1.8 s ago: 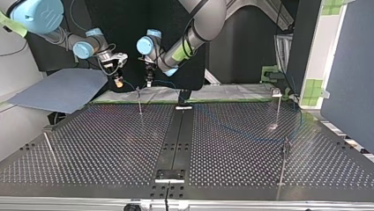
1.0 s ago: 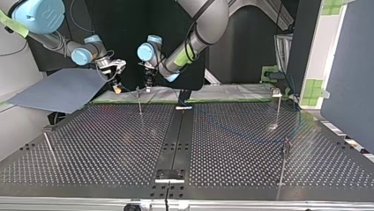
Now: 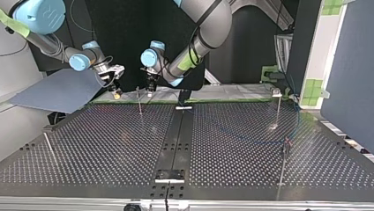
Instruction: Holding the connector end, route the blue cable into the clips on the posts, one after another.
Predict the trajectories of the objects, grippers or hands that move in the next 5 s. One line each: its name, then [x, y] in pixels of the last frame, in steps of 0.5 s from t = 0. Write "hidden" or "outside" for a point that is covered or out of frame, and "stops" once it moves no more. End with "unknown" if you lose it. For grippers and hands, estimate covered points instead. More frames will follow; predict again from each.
blue cable: [221, 126] [220, 127] [220, 127] [220, 127] [220, 125] [220, 122] [220, 120] [220, 117] stops
robot's left gripper: [149, 94] [149, 94] [149, 101] [150, 102] [148, 100] [150, 98] [148, 93] [145, 85] [141, 81] stops
robot's right gripper: [119, 94] [117, 95] [115, 97] [113, 98] [112, 99] [113, 99] stops

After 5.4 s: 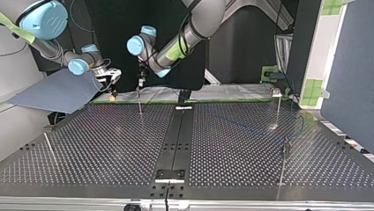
blue cable: [220, 115] [217, 112] [214, 107] [213, 104] stops
robot's left gripper: [141, 81] [140, 74] [140, 72] [142, 64] [149, 65] [140, 68] [132, 76] [138, 81] [146, 69] [154, 66] [154, 68]
robot's right gripper: [114, 95] [115, 86] [114, 79] [116, 76] [113, 76] [114, 78] [115, 79] [115, 79] stops

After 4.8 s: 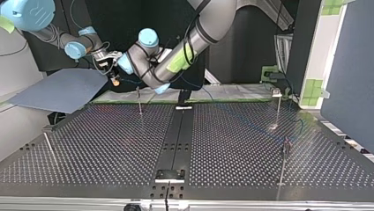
robot's left gripper: [154, 65] [154, 72] [154, 72] [159, 69] [159, 74] [163, 73] [167, 73] [162, 73] [157, 76] [158, 76] [153, 80]

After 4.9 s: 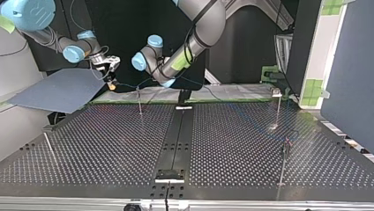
blue cable: [218, 99] [220, 96] [221, 93] stops
robot's left gripper: [154, 79] [153, 80] [149, 81] [151, 85] [146, 88] [146, 90] [148, 92] [148, 94] [147, 93] [148, 90] [150, 84]

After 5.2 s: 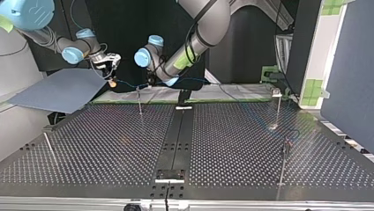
blue cable: [223, 92] [222, 92] [221, 93] [222, 95] [223, 96] [224, 96] [224, 103] [224, 103] [224, 103] [224, 103] [222, 109]
robot's left gripper: [149, 86] [148, 84] [145, 84] [148, 86] [149, 90] [150, 94] [148, 97] [150, 99] [146, 98] [147, 99] [151, 93]
robot's right gripper: [114, 82] [108, 83] [108, 84] [109, 85] [108, 88] [109, 89] [111, 89] stops

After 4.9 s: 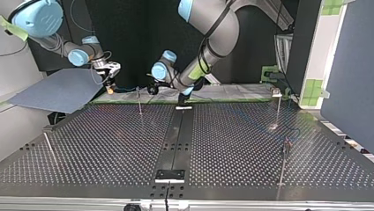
blue cable: [223, 105] [222, 107] [224, 104] [225, 103] [225, 102] [225, 103] [225, 102] [221, 101] [217, 101] [214, 102] [214, 103]
robot's left gripper: [149, 95] [152, 95] [148, 102] [152, 105] [149, 104] [156, 100] [160, 88] [155, 89] [145, 81] [142, 82] [141, 83]

